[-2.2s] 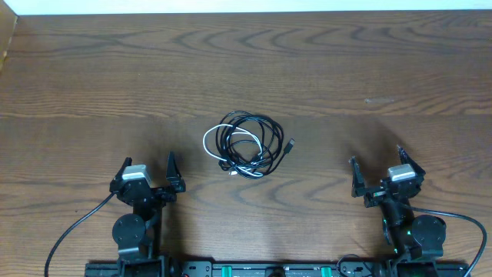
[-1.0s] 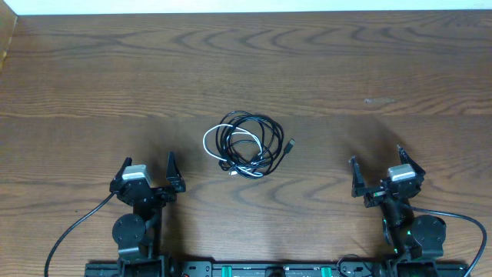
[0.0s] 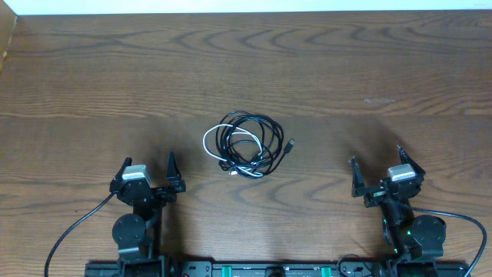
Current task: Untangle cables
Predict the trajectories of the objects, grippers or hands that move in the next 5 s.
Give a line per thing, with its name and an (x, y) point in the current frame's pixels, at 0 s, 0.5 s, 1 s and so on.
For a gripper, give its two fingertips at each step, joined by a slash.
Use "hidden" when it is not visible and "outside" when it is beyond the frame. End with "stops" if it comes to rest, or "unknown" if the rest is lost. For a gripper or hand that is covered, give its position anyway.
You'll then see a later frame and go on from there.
robot's left gripper: (132, 159)/(172, 154) (132, 159)/(172, 154) (132, 159)/(172, 154) (137, 157)/(176, 154) (142, 131)/(181, 131) (157, 114)/(196, 115) (181, 111)/(217, 114) (187, 132)/(212, 125) (213, 151)/(234, 148) (228, 158)/(242, 162) (229, 165)/(238, 168)
robot's right gripper: (353, 160)/(396, 149) (354, 159)/(396, 149) (354, 159)/(396, 149) (350, 160)/(391, 148) (353, 136)/(396, 124) (346, 112)/(385, 101) (339, 104)/(376, 94) (337, 104)/(370, 94) stops

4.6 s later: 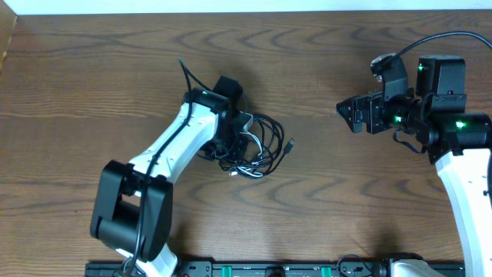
white cable: (234, 149) (237, 153) (238, 154) (250, 121) (259, 103) (263, 100) (263, 106) (248, 106) (235, 106) (248, 101) (261, 95)
long black cable: (251, 144) (249, 144) (249, 143) (245, 110) (255, 97) (272, 102) (266, 105) (251, 104) (239, 102) (250, 101) (261, 100)
short black cable: (253, 146) (252, 146) (251, 145) (249, 116) (261, 104) (280, 107) (272, 112) (253, 111) (241, 109) (254, 109) (268, 109)
robot's left gripper: (228, 159)/(240, 164) (230, 166)/(237, 168) (235, 164)/(236, 164) (246, 109)/(247, 110) (258, 89)/(259, 89) (264, 82)/(265, 82) (268, 84)/(269, 84) (248, 74)/(249, 74) (243, 83)/(244, 83) (253, 86)/(254, 86) (229, 79)/(230, 79)
robot's right gripper: (338, 106)/(370, 97) (338, 106)/(370, 97) (338, 106)/(370, 97) (338, 96)/(368, 89) (311, 88)/(336, 80) (294, 85)/(312, 73) (285, 93)/(291, 87) (300, 93)/(300, 93) (282, 99)/(295, 82) (272, 104)/(272, 103) (314, 101)/(314, 101)

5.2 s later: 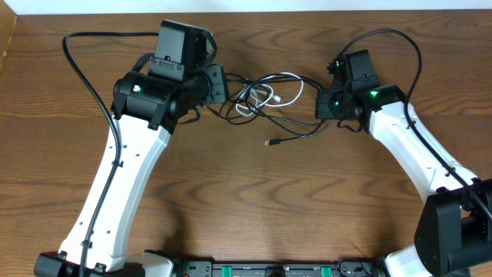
white cable: (266, 93) (274, 96) (272, 99) (268, 99) (268, 100) (268, 100) (268, 101) (271, 101) (275, 101) (284, 108) (284, 112)
long black cable: (265, 100) (265, 100) (256, 101) (250, 94) (247, 88) (244, 87) (244, 87) (249, 89) (256, 91) (288, 91) (298, 96)
short black cable: (273, 109) (280, 108) (273, 110) (266, 109) (266, 110) (266, 114) (266, 115) (267, 116) (270, 118) (285, 116) (286, 115)
robot's left gripper: (214, 82)/(216, 82) (185, 80)/(186, 80) (163, 74)/(165, 73) (172, 64)/(174, 63) outside outside outside (169, 54)/(171, 54) (167, 73)/(170, 72) (165, 78)/(194, 72) (225, 84)/(247, 88)
robot's right gripper: (324, 105)/(324, 105) (334, 104)/(334, 104) (288, 112)/(304, 107) (285, 99)/(304, 98) (282, 96)/(302, 94) (278, 91)/(298, 88) (292, 92)/(307, 92) (300, 84)/(300, 84) (318, 23)/(318, 23) outside outside

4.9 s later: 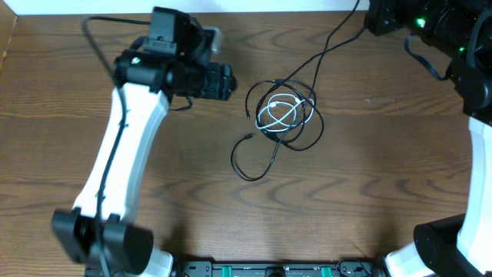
white cable: (284, 112) (284, 112) (284, 112) (280, 115) (229, 110) (221, 116) (217, 118) (220, 116) stops
long black cable: (296, 96) (306, 96) (309, 96) (300, 85) (277, 81) (269, 84) (265, 84) (264, 81) (257, 83) (249, 95) (247, 110)
short black cable: (286, 115) (288, 115) (288, 115) (278, 94) (237, 83) (231, 76) (229, 69) (226, 65) (206, 70) (187, 88) (184, 110)
robot's left gripper: (214, 82)/(238, 85) (256, 91)/(274, 99) (269, 95)/(282, 102) (252, 80)/(254, 80) (229, 53)/(231, 53) (223, 37)/(224, 37) outside outside outside (134, 22)/(135, 21) (151, 57)/(152, 56)
robot's right gripper: outside outside outside (389, 3)/(389, 3) (371, 20)/(371, 20) (353, 39)/(356, 39) (327, 44)/(361, 47) (315, 46)/(342, 44) (288, 67)/(313, 59) (246, 90)/(269, 81) (231, 108)/(251, 102)

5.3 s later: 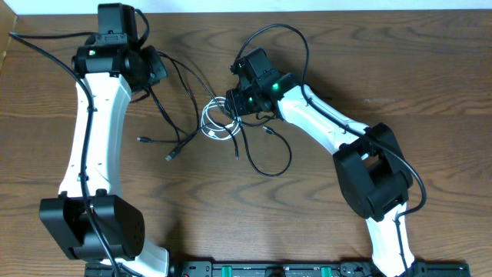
white cable: (221, 118) (221, 118) (221, 118) (221, 118) (275, 87) (329, 57) (382, 26) (413, 32) (429, 20) (431, 27) (436, 35)
short black cable: (186, 114) (188, 119) (188, 119) (188, 119) (192, 117) (196, 115) (200, 113) (201, 113) (203, 112) stops
robot's left gripper: (149, 74)/(151, 74) (145, 105)/(147, 104) (141, 114)/(142, 113) (141, 113)/(142, 112) (141, 110)/(142, 110) (141, 106)/(142, 105) (141, 105)/(142, 105) (147, 101)/(149, 101) (157, 97)/(159, 96) stops
robot's right gripper: (227, 106)/(243, 102) (226, 105)/(238, 101) (220, 104)/(230, 99) (226, 108)/(230, 105) (243, 98)/(243, 98) (294, 6)/(294, 6) outside outside outside (448, 6)/(452, 18) (461, 13)/(476, 39)

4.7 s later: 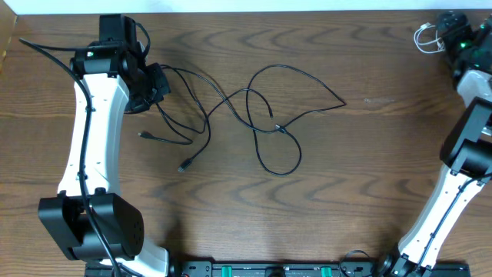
long black cable: (246, 115) (246, 113) (246, 112) (247, 110) (248, 109) (248, 109) (249, 109) (250, 109) (251, 109) (256, 109) (261, 109)
short black cable: (203, 112) (203, 108) (203, 104) (204, 100) (206, 97) (206, 97) (211, 99) (218, 101) (225, 103) (236, 107) (248, 110)
robot's left gripper: (158, 96)/(159, 95) (157, 93)/(159, 93) (158, 85)/(159, 85) (166, 66)/(167, 66) (172, 66)/(174, 65) (174, 65)/(175, 64) (175, 65)/(176, 64) (175, 65)/(176, 64) (171, 68)/(180, 62) (168, 71)/(181, 64) (199, 64)/(217, 59)
robot's right gripper: (448, 12)/(458, 38) (475, 0)/outside (416, 14)/(448, 22) (364, 28)/(387, 29) (274, 62)/(293, 51) (217, 95)/(231, 75) (191, 114)/(202, 91) (184, 106)/(185, 105) (214, 79)/(214, 79) (236, 73)/(236, 73) (243, 76)/(243, 76)

